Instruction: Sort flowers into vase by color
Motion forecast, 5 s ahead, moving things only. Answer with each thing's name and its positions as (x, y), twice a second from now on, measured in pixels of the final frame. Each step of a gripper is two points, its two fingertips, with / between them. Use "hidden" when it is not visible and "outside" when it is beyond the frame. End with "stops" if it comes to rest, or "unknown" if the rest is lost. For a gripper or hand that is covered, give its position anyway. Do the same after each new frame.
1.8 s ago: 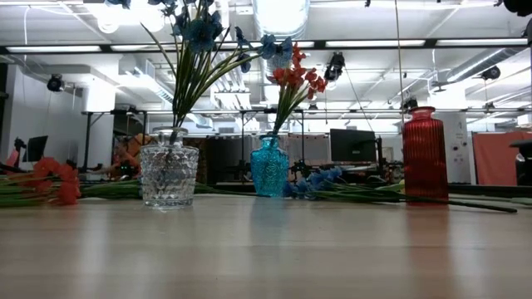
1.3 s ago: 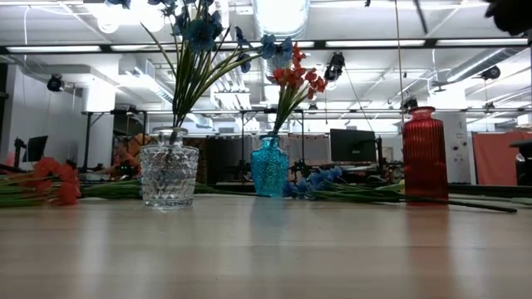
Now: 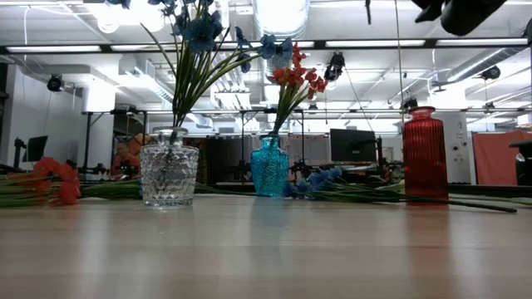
yellow tulip: (368, 12) (367, 3) hidden (352, 3) (338, 6) hidden hidden hidden hidden (398, 38) (420, 44)
robot's right gripper: outside outside outside outside outside outside outside outside outside (374, 1)/(374, 1) (393, 20)/(393, 20)

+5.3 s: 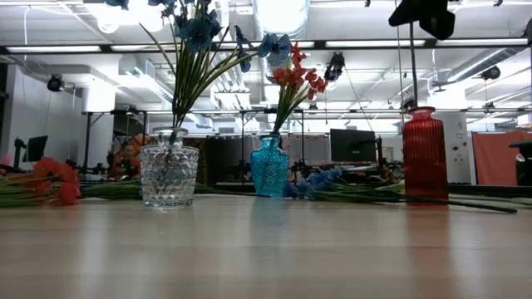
yellow tulip: (413, 50) (417, 55) (418, 60) (415, 66) (408, 70) stops
robot's left gripper: outside outside outside outside outside outside (117, 32)/(122, 14) (48, 74)/(55, 63) (5, 87)/(11, 80) (30, 95)/(33, 91) (89, 71)/(96, 64)
robot's right gripper: (390, 22)/(390, 22) (394, 26)/(394, 26) (393, 45)/(393, 45) (393, 42)/(394, 50) (405, 41)/(407, 54) (430, 33)/(434, 45) (470, 40)/(474, 52) (496, 42)/(501, 54) (455, 35)/(457, 50) (462, 52)/(466, 64) (510, 59)/(518, 71)

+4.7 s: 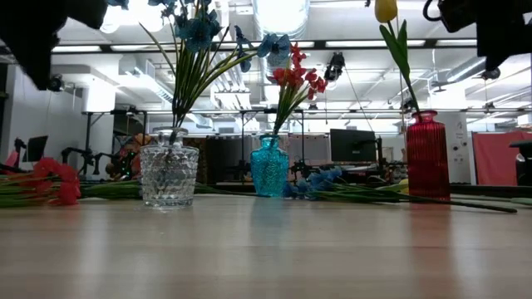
blue flower bunch: (370, 190) (370, 190) (370, 190) (370, 190) (370, 190) (370, 190) (369, 191) (355, 194) stops
robot's left gripper: (45, 88)/(46, 83) (104, 64)/(108, 58) (136, 9)/outside (136, 34)/(135, 26) (128, 30)/(127, 22) (127, 27)/(125, 19) (128, 28)/(127, 20) (128, 28)/(127, 20) (130, 27)/(129, 18) stops
robot's right gripper: (483, 52)/(491, 64) (526, 65)/outside outside (481, 118)/(483, 128) (452, 174)/(455, 168) (463, 204)/(468, 203) (463, 209)/(464, 208) (479, 210)/(479, 210) (497, 192)/(497, 193) (447, 183)/(446, 184) (384, 212)/(389, 203)

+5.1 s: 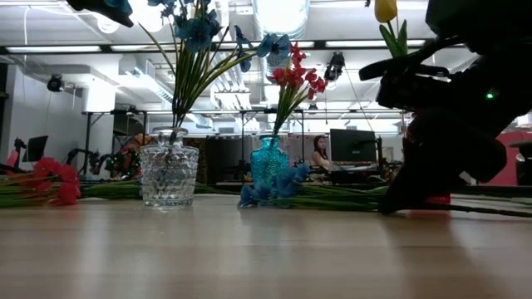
blue flower bunch: (352, 196) (354, 194) (359, 143) (366, 79) (424, 2) hidden (415, 13) (398, 15) (341, 15) (300, 12) (282, 10)
robot's left gripper: (131, 25)/(131, 16) (139, 17)/(141, 7) (141, 10)/outside outside outside outside outside outside outside outside outside
robot's right gripper: (384, 211)/(389, 203) (386, 207)/(387, 206) (389, 170)/(390, 170) (400, 92)/(400, 93) outside outside outside outside outside outside outside

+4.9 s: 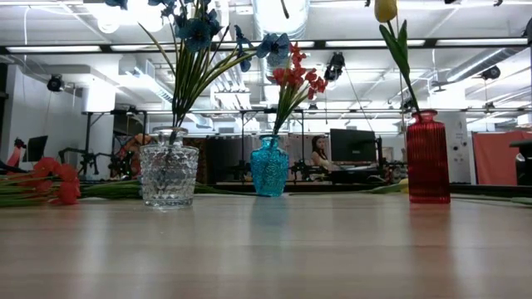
blue flower bunch: (284, 8) (270, 17) (267, 18) (263, 18) (230, 19) (153, 24) (155, 18) (140, 21) (125, 31) (133, 38) (128, 40)

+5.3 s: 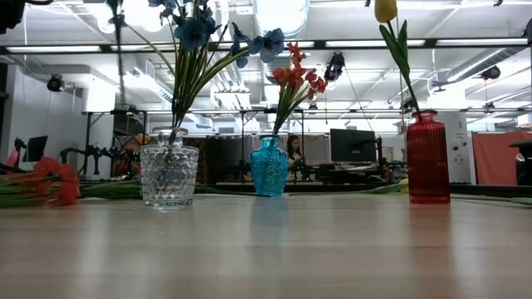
blue flower bunch: (119, 43) (121, 43) (119, 35) (125, 35) (135, 35) (150, 37) (148, 42) (154, 47) (158, 51) (160, 55) (161, 58)
robot's left gripper: outside outside outside outside outside outside outside outside outside outside (190, 3)/outside

